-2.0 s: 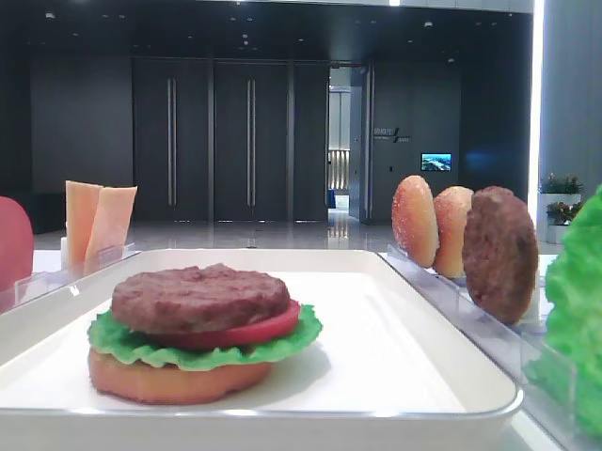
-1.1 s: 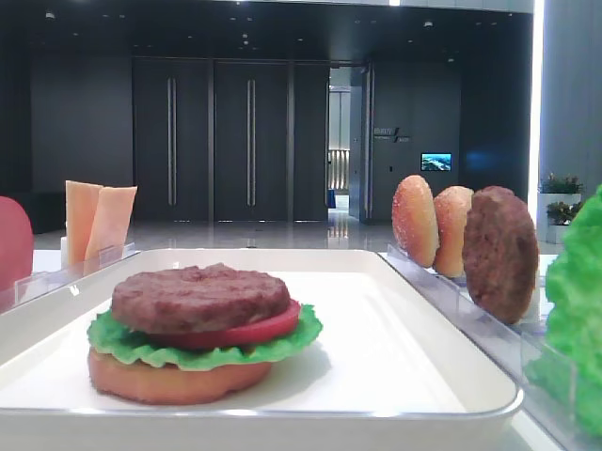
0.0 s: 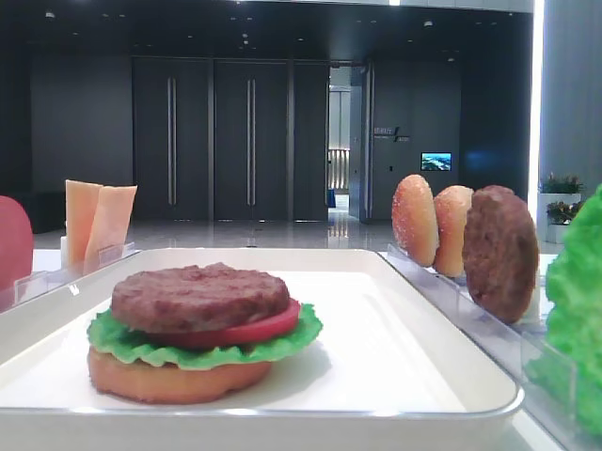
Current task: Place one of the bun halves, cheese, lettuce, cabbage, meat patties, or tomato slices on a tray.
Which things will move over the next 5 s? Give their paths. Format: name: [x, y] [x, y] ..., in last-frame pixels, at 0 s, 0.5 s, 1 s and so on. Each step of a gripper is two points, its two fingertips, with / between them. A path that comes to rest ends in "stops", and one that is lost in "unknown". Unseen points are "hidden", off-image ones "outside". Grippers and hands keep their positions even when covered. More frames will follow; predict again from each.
black robot gripper: outside outside outside [2, 132]/[23, 130] [45, 133]/[92, 131] [88, 133]/[154, 131] [105, 158]/[172, 155] [108, 189]/[175, 187] [101, 193]/[169, 192] [103, 207]/[171, 207] [106, 217]/[170, 216]

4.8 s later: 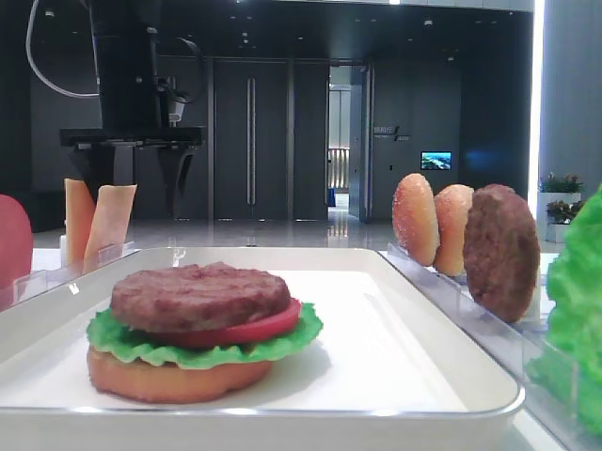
orange cheese slice: [108, 229] [110, 232] [112, 234] [111, 237] [115, 237] [117, 230] [117, 220] [120, 193] [128, 134] [122, 81] [110, 66]
black robot gripper: [103, 217]/[172, 216] [112, 218]/[166, 217] [120, 219]/[160, 218] [122, 222]/[156, 221] [133, 221]/[150, 221] [133, 211]/[143, 211] [128, 197]/[137, 197] [125, 167]/[135, 167] [129, 106]/[137, 106] [120, 49]/[128, 48] [107, 28]/[116, 26]

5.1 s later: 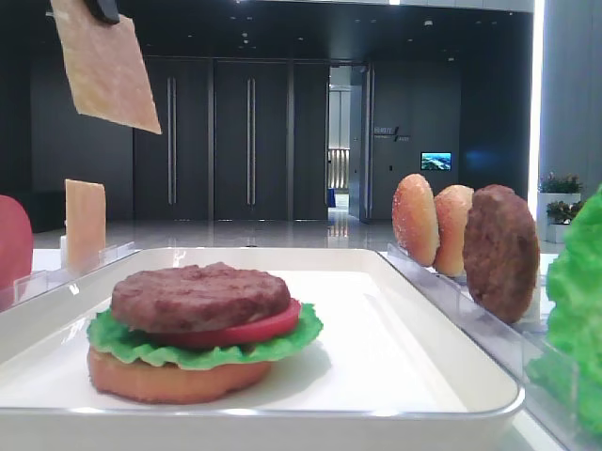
orange cheese slice: [107, 64] [154, 65] [190, 109] [209, 154] [210, 201] [207, 228] [199, 240] [195, 245] [181, 255] [174, 270] [174, 273]
black robot gripper: [103, 25]/[113, 23] [145, 23]/[154, 18] [176, 69]/[185, 64] [190, 110]/[199, 104] [189, 155]/[199, 148] [184, 181]/[193, 173] [172, 201]/[181, 194] [166, 208]/[176, 201] [146, 224]/[160, 215] [113, 247]/[162, 215] outside

